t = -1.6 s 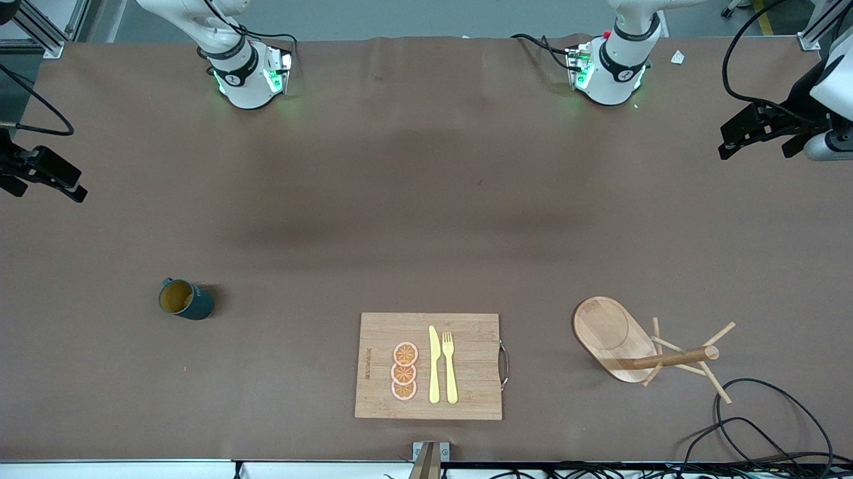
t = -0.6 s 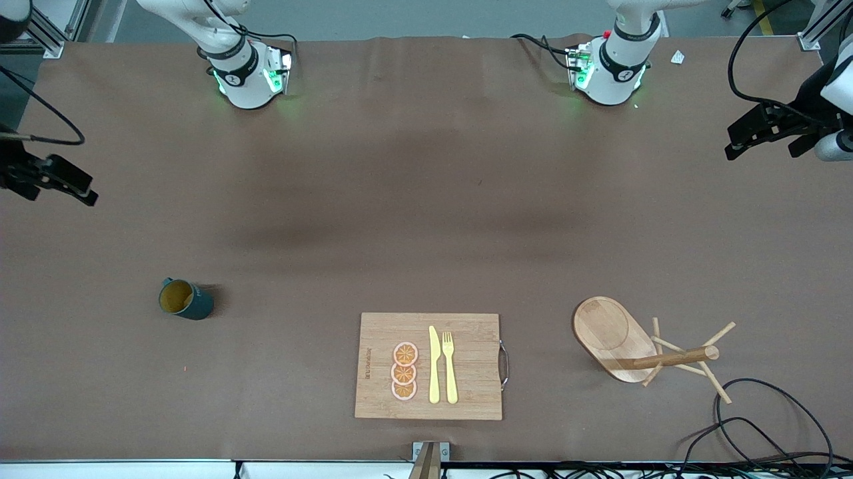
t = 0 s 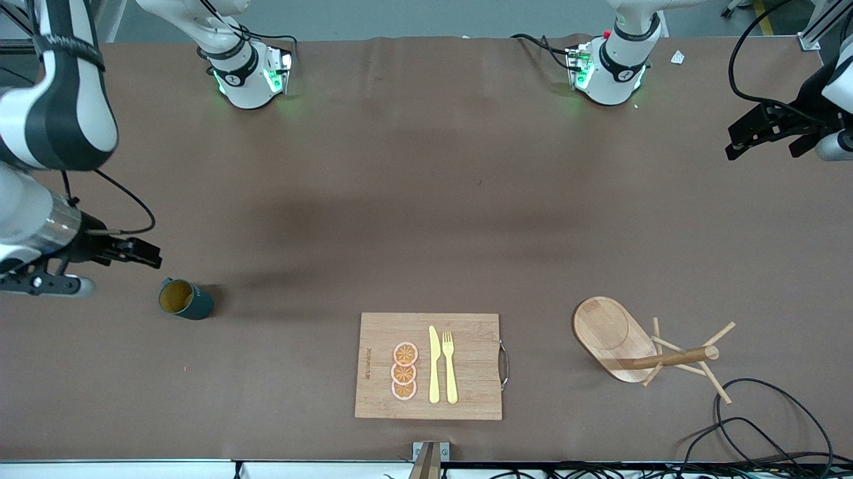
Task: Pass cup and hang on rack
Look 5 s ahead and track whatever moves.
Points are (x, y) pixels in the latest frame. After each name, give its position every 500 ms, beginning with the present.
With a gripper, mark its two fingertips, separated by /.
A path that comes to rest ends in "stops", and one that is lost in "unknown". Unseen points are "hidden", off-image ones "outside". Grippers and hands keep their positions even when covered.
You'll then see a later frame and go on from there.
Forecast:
dark teal mug: (187, 299) (187, 299) (187, 299) (188, 301) (196, 303) (297, 275) (399, 246) hidden hidden hidden hidden
robot's left gripper: (730, 156)/(788, 153) (730, 156)/(788, 154) (730, 157)/(788, 154) (731, 157)/(789, 154) (731, 157)/(789, 154) (732, 157)/(790, 154) (734, 157)/(792, 154) (732, 159)/(790, 156) (728, 160)/(786, 157) (682, 169)/(736, 163) (602, 180)/(653, 170)
robot's right gripper: (111, 261)/(157, 264) (151, 286)/(191, 289) (180, 291)/(215, 294) (194, 296)/(205, 296) (202, 301)/(204, 301) (301, 278)/(304, 277) (409, 233)/(411, 233) (453, 227)/(455, 227) (461, 223)/(466, 222) (442, 237)/(474, 233) (367, 267)/(410, 269)

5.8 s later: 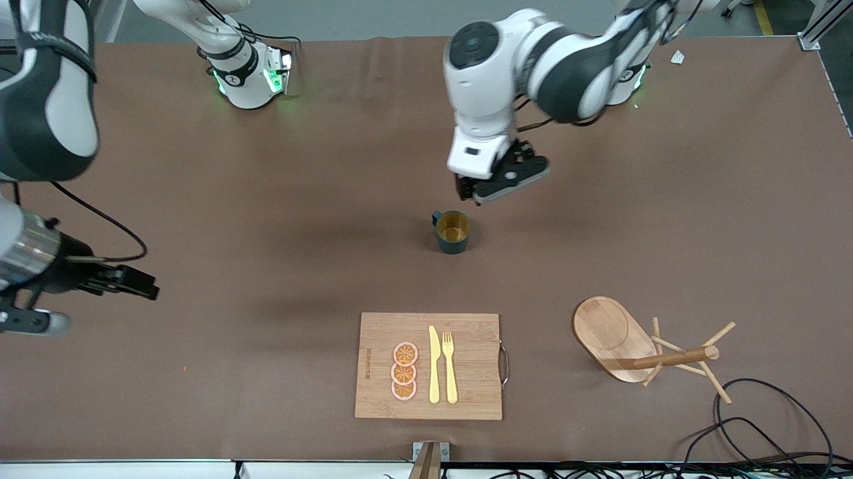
dark teal mug: (452, 232) (452, 232) (452, 232) (452, 232) (452, 232) (452, 232) (453, 237) (455, 245) (473, 247) (518, 257) (571, 282)
robot's left gripper: (478, 202)/(518, 184) (414, 212)/(447, 195) (418, 203)/(445, 183) (421, 214)/(447, 197) (429, 227)/(452, 212) (434, 229)/(452, 217) (440, 228)/(447, 224) (440, 237)/(447, 232) (452, 238)/(458, 232) (495, 242)/(502, 234) (561, 272)/(566, 263)
robot's right gripper: (103, 289)/(153, 294) (28, 236)/(82, 241) (21, 205)/(76, 209) (23, 192)/(78, 196) (32, 179)/(86, 182) stops

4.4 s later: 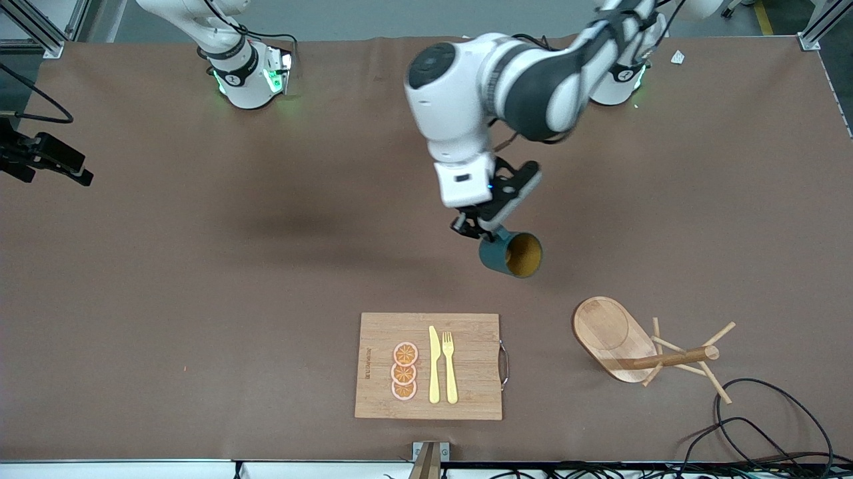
dark teal mug: (510, 253) (563, 279) (598, 301) (615, 318) (621, 327) (630, 333) (648, 340) stops
robot's left gripper: (488, 238)/(495, 231) (551, 269)/(556, 260) (598, 295)/(600, 285) (622, 312)/(622, 301) (627, 318)/(626, 308) (639, 327)/(639, 317) (660, 335)/(658, 325) (666, 339)/(663, 328) (668, 341)/(665, 331) (668, 342)/(664, 332) (677, 356)/(664, 318)

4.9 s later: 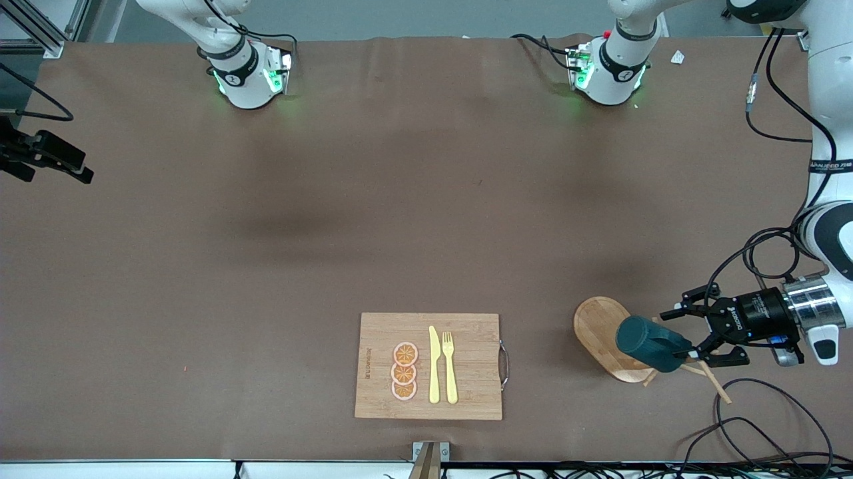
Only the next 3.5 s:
robot's left gripper: (674, 354)/(663, 320) (684, 342)/(672, 297) (700, 292)/(704, 253) (718, 253)/(752, 229) (725, 246)/(774, 232) (726, 201)/(784, 191) (707, 156)/(762, 147) (701, 142)/(759, 140)

